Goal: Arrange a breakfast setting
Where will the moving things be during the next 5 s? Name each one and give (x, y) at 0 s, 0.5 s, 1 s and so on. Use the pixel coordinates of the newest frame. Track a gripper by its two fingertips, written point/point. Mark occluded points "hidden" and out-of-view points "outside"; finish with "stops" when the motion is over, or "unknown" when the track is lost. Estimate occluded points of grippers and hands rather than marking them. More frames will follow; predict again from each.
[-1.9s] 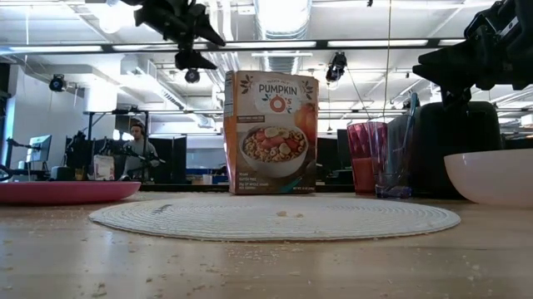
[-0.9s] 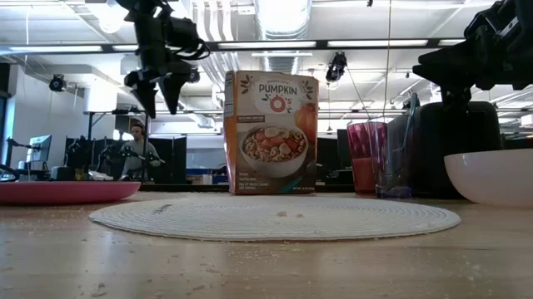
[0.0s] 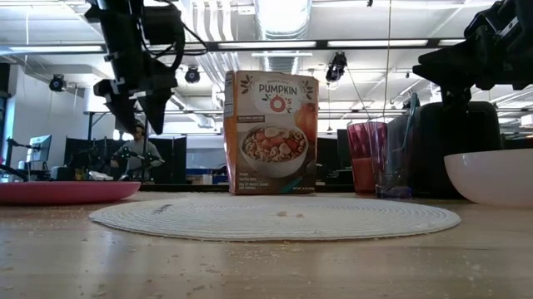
pink plate: (60, 193) (60, 193) (60, 193) (60, 193) (60, 193) (60, 193) (60, 193) (63, 191) (88, 182) (144, 169) (191, 163)
robot's left gripper: (135, 134)/(158, 134) (148, 121)/(174, 120) (141, 126)/(172, 120) (133, 131)/(162, 127) (130, 150)/(146, 147) (120, 177)/(130, 173) (111, 184)/(120, 181) (101, 193)/(106, 192) (112, 198)/(114, 198) (157, 148)/(157, 148) (168, 142)/(168, 142)

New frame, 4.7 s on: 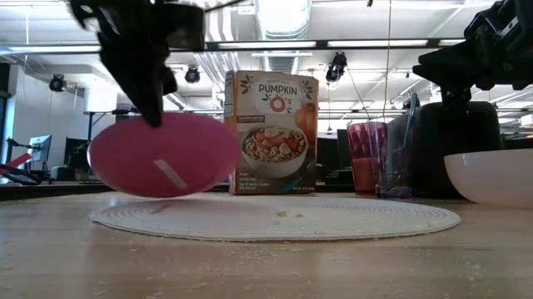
pink plate: (164, 155) (209, 168) (192, 180) (187, 198) stops
robot's left gripper: (157, 128)/(157, 128) (166, 152)/(166, 152) (151, 166)/(145, 164) (149, 152)/(129, 149) (111, 134)/(97, 134) (102, 134)/(98, 131) (118, 129)/(122, 130) (108, 132)/(113, 134) (106, 131)/(110, 133) (99, 131)/(102, 134) (93, 136)/(96, 139)
robot's right gripper: (418, 63)/(414, 70) (418, 63)/(414, 70) (418, 63)/(414, 70) (418, 63)/(414, 70) (418, 64)/(415, 71) (419, 68)/(415, 74) (417, 45)/(413, 52) (409, 63)/(408, 71) (437, 99)/(443, 106) (465, 118)/(472, 124) (464, 124)/(472, 129)

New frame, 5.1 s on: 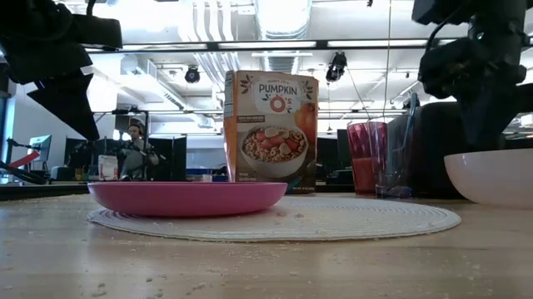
pale pink bowl: (513, 178) (513, 178) (502, 173) (436, 154) (366, 155) (367, 164) (369, 169) (370, 173) stops
robot's left gripper: (93, 136)/(96, 139) (92, 136)/(95, 140) (92, 136)/(94, 140) (95, 134)/(98, 138) (94, 135)/(96, 139) (94, 136)/(96, 139) (94, 134)/(97, 137) (125, 104)/(124, 107) (194, 59)/(195, 61) (222, 50)/(224, 52) (249, 71)/(251, 74)
robot's right gripper: (463, 128)/(471, 133) (470, 153)/(477, 156) (488, 158)/(488, 159) (404, 90)/(404, 91) (383, 107)/(382, 107) (390, 103)/(386, 106) (393, 75)/(378, 92) (379, 38)/(365, 55) (351, 55)/(345, 63) (354, 81)/(349, 85) (375, 93)/(369, 96)

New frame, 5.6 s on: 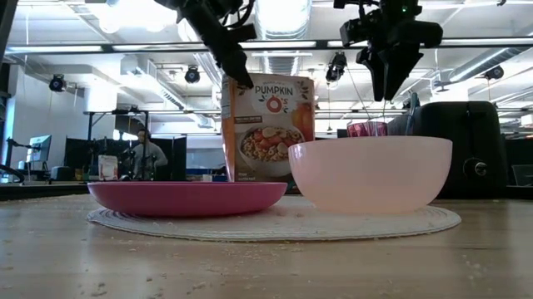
Pumpkin O's cereal box: (268, 134) (234, 127) (176, 117) (140, 122) (120, 124) (109, 121) (113, 125) stops
robot's left gripper: (250, 85)/(252, 87) (231, 85)/(231, 85) (177, 69)/(177, 69) (129, 73)/(129, 73) (109, 80)/(109, 80) (113, 74)/(113, 74) (116, 69)/(118, 69) (122, 39)/(130, 38) (169, 30)/(174, 24) (180, 57)/(183, 52) (181, 59)/(183, 55)
robot's right gripper: (381, 95)/(373, 97) (381, 95)/(374, 97) (381, 95)/(374, 97) (381, 95)/(375, 97) (380, 95)/(376, 97) (381, 95)/(376, 97) (382, 95)/(377, 97) (382, 95)/(378, 98) (396, 97)/(395, 100) (379, 103)/(386, 106) (369, 116)/(377, 119)

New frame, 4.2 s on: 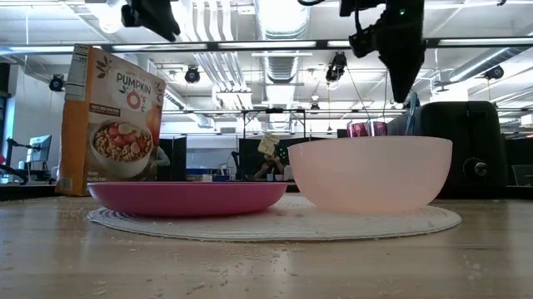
clear drinking glass: (391, 158) (391, 158) (393, 157) (394, 157) (395, 157) (395, 157) (395, 157) (394, 156) (392, 153) (346, 138) (307, 129)
blue plastic utensil: (406, 141) (406, 141) (400, 137) (405, 136) (412, 138) (414, 138) (414, 138) (413, 137) (411, 135) (364, 128) (323, 125)
robot's left gripper: (175, 41)/(179, 36) (180, 61)/(182, 56) (181, 59)/(183, 55) (184, 58)/(187, 53) stops
robot's right gripper: (392, 98)/(395, 101) (378, 109)/(386, 111) (371, 119)/(379, 121) (375, 114)/(383, 116) (379, 106)/(387, 109) (375, 107)/(384, 110) (375, 118)/(383, 121) (377, 122)/(380, 123) (378, 122)/(378, 122) (351, 109)/(351, 109) (314, 100)/(314, 100)

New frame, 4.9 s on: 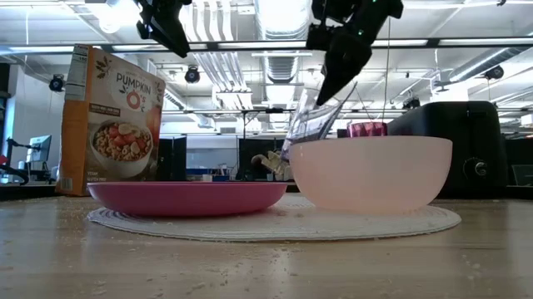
clear drinking glass: (310, 126) (296, 138) (283, 149) (269, 161) (274, 156) (274, 157) stops
blue plastic utensil: (326, 123) (311, 133) (296, 143) (281, 153) (286, 147) stops
robot's left gripper: (185, 57)/(188, 52) (184, 54)/(187, 50) (178, 51)/(180, 46) (176, 50)/(179, 45) stops
robot's right gripper: (318, 95)/(318, 95) (299, 116)/(299, 116) (282, 127)/(282, 127) (274, 138)/(274, 138) (280, 129)/(280, 129) (280, 129)/(279, 129) (280, 129)/(279, 129) (285, 110)/(285, 110) (322, 89)/(323, 90) (351, 116)/(352, 116) (360, 124)/(362, 124)

